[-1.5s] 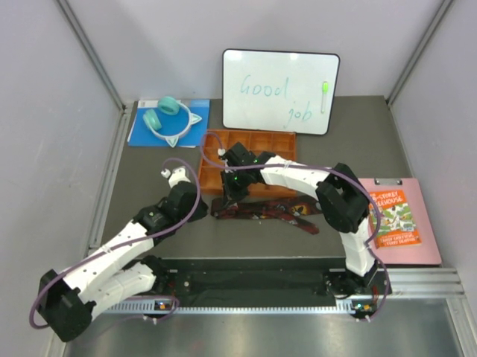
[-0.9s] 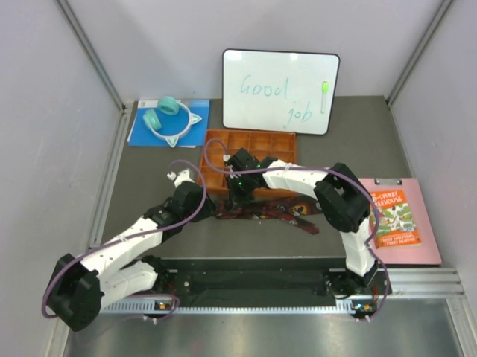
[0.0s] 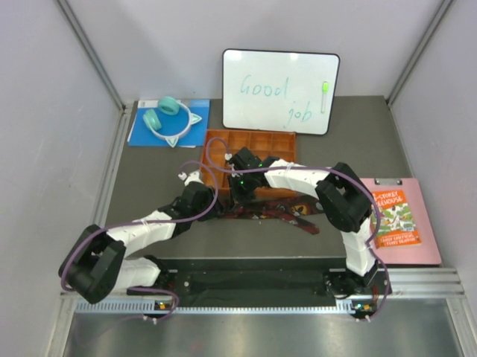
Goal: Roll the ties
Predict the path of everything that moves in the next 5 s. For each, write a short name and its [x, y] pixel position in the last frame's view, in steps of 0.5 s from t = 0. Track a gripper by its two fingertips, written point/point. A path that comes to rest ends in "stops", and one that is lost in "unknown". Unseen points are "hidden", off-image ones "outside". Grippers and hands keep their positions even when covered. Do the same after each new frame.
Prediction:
dark red patterned tie: [271, 211] [270, 211] [268, 211] [262, 214] [256, 217] [254, 218] [262, 219] [269, 221] stops
robot's left gripper: [214, 211]/[224, 208] [220, 211]/[222, 211] [212, 208]/[215, 208] [204, 210]/[207, 210] [205, 212]/[208, 212] [208, 216]/[212, 216] [216, 212]/[219, 212] [231, 217]/[234, 218] [238, 219]/[242, 220] [230, 217]/[250, 225] [232, 222]/[235, 222]
robot's right gripper: [231, 209]/[231, 209] [231, 209]/[231, 209] [229, 210]/[229, 210] [220, 215]/[220, 215] [212, 219]/[212, 219] [215, 220]/[215, 220] [236, 219]/[236, 219] [253, 213]/[253, 213] [267, 204]/[267, 204] [267, 197]/[267, 197] [244, 186]/[244, 186]

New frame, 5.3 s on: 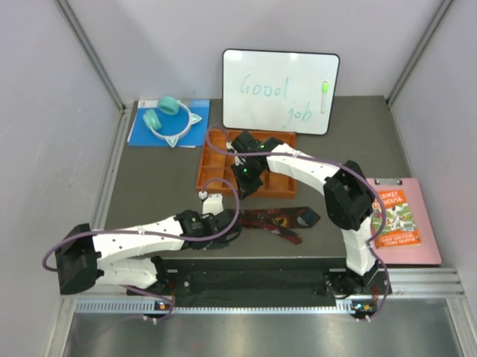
robot's left gripper: [221, 242]/[221, 242] [228, 243]/[228, 243] [227, 237]/[227, 237] [226, 227]/[226, 227] [227, 222]/[227, 222] [231, 225]/[238, 223] [219, 221]/[228, 219] [203, 213]/[211, 211] [206, 211]/[215, 209] [210, 214]/[223, 210] [215, 212]/[229, 208]
robot's right gripper: [240, 199]/[240, 199] [234, 204]/[234, 204] [234, 210]/[234, 210] [233, 210]/[233, 210] [234, 211]/[234, 211] [231, 201]/[232, 201] [238, 193]/[239, 192] [234, 202]/[234, 202] [237, 211]/[237, 211] [241, 211]/[241, 211] [242, 213]/[242, 213]

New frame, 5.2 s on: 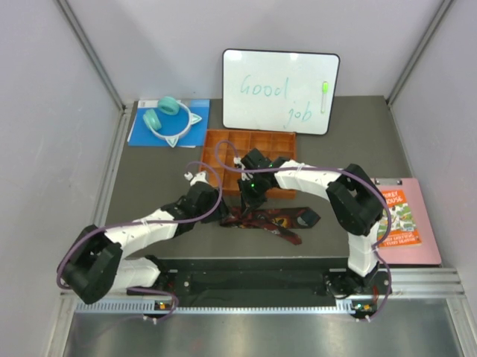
dark red patterned tie: [270, 221] [270, 221] [267, 220] [263, 220] [261, 222] [261, 222] [263, 222] [271, 221] [265, 219] [254, 219] [252, 220]
robot's left gripper: [218, 214]/[229, 211] [226, 214]/[230, 213] [224, 215]/[227, 213] [216, 215]/[219, 214] [218, 212]/[222, 212] [226, 214]/[229, 214] [231, 210]/[235, 210] [247, 201]/[251, 201] [233, 204]/[237, 205] [223, 202]/[226, 204] [232, 204]/[235, 206]
robot's right gripper: [242, 213]/[242, 213] [241, 214]/[241, 214] [241, 214]/[241, 214] [241, 216]/[241, 216] [238, 223]/[238, 223] [243, 226]/[243, 226] [254, 220]/[254, 220] [275, 221]/[275, 221] [279, 220]/[280, 220] [284, 216]/[285, 216] [297, 209]/[299, 209]

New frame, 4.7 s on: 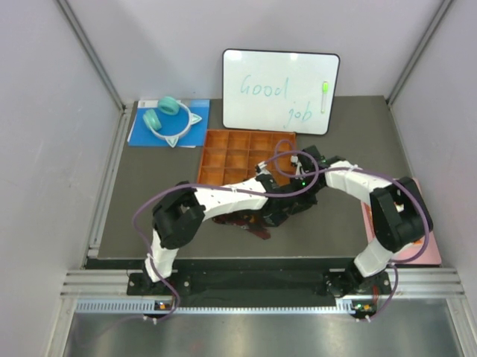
robot's left gripper: [224, 203]/[227, 204] [237, 209]/[239, 211] [238, 213]/[248, 220] [244, 205]/[250, 207] [220, 234]/[221, 234] [232, 234]/[232, 234] [238, 234]/[238, 234] [239, 226]/[239, 226] [240, 227]/[241, 227] [219, 220]/[231, 217] [203, 213]/[216, 208]
robot's right gripper: [290, 213]/[291, 213] [299, 208]/[301, 209] [300, 209]/[302, 209] [284, 186]/[286, 186] [250, 192]/[252, 191] [238, 196]/[239, 196] [237, 198]/[237, 198] [237, 209]/[237, 209] [234, 197]/[235, 197] [246, 197]/[247, 197] [236, 204]/[237, 204]

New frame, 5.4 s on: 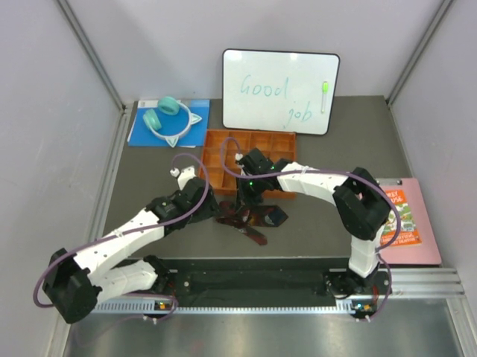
dark red patterned tie: [251, 218] [252, 218] [252, 218] [253, 218] [249, 216] [242, 216] [241, 217] [243, 218] [245, 219] stops
robot's left gripper: [202, 213]/[218, 207] [208, 212]/[222, 207] [217, 215]/[229, 211] [226, 211]/[229, 211] [224, 210]/[227, 209] [227, 204]/[229, 203] [237, 205]/[239, 204] [247, 208]/[250, 208] [251, 211]/[265, 211] [242, 203]/[255, 202] [233, 234]/[235, 233]
robot's right gripper: [235, 212]/[235, 212] [240, 218]/[240, 218] [241, 218]/[241, 218] [241, 217]/[241, 217] [236, 216]/[236, 216] [234, 213]/[234, 213] [238, 214]/[238, 214] [254, 209]/[254, 209] [276, 200]/[276, 200] [266, 190]/[266, 190] [240, 191]/[240, 191]

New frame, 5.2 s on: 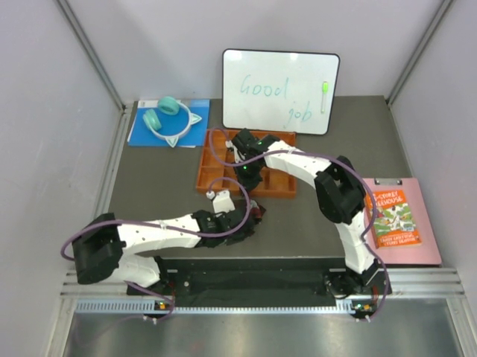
dark red patterned tie: [248, 217] [249, 217] [249, 217] [247, 219] [244, 221] [242, 222] [241, 222] stops
robot's left gripper: [240, 235]/[242, 234] [245, 237]/[246, 236] [245, 232]/[246, 232] [229, 239]/[230, 239] [226, 244]/[227, 244] [230, 246]/[232, 246] [223, 248]/[225, 248] [227, 239]/[228, 239] [227, 238]/[230, 237] [224, 259]/[235, 257] [220, 252]/[240, 242]
robot's right gripper: [241, 195]/[241, 195] [243, 204]/[243, 204] [243, 210]/[243, 210] [237, 219]/[237, 219] [238, 222]/[238, 222] [240, 214]/[241, 214] [240, 215]/[241, 214] [238, 216]/[239, 216] [237, 217]/[238, 217] [244, 200]/[245, 200] [252, 211]/[253, 210]

